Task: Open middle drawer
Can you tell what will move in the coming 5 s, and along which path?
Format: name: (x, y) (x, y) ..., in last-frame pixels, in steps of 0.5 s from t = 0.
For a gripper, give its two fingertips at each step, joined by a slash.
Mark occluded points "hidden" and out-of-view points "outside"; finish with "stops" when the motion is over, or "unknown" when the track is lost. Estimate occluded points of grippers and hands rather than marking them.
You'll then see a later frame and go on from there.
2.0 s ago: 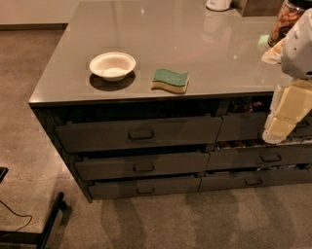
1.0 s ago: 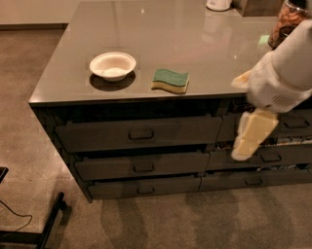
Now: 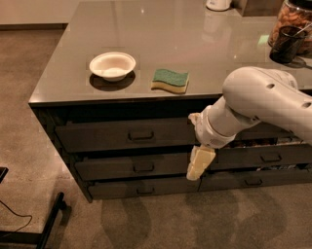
robot gripper: (189, 116)/(192, 178) (185, 133)/(187, 190) (178, 161)/(179, 212) (177, 165)/(177, 214) (175, 169)/(174, 216) (174, 169)/(173, 214) (174, 158)/(173, 202) (174, 150)/(174, 193) (172, 147)/(173, 188) (169, 148)/(172, 186) (168, 148)/(171, 186)

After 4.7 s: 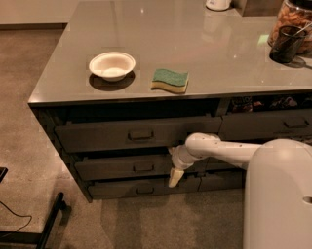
dark gray drawer with handle: (142, 165) (142, 165) (142, 165) (142, 166) (142, 167) (142, 168) (142, 171) stops
robot gripper: (168, 148)/(171, 186) (169, 148)/(171, 186) (168, 149)/(172, 188) (168, 150)/(172, 191) (168, 152)/(171, 186) (167, 155)/(168, 180) (167, 160)/(167, 176) (167, 162)/(168, 179) (168, 163)/(168, 179) (168, 162)/(170, 184) (168, 162)/(172, 192)

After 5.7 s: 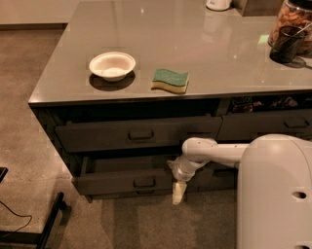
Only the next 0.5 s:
robot gripper: (168, 162)/(176, 203) (170, 169)/(179, 211)

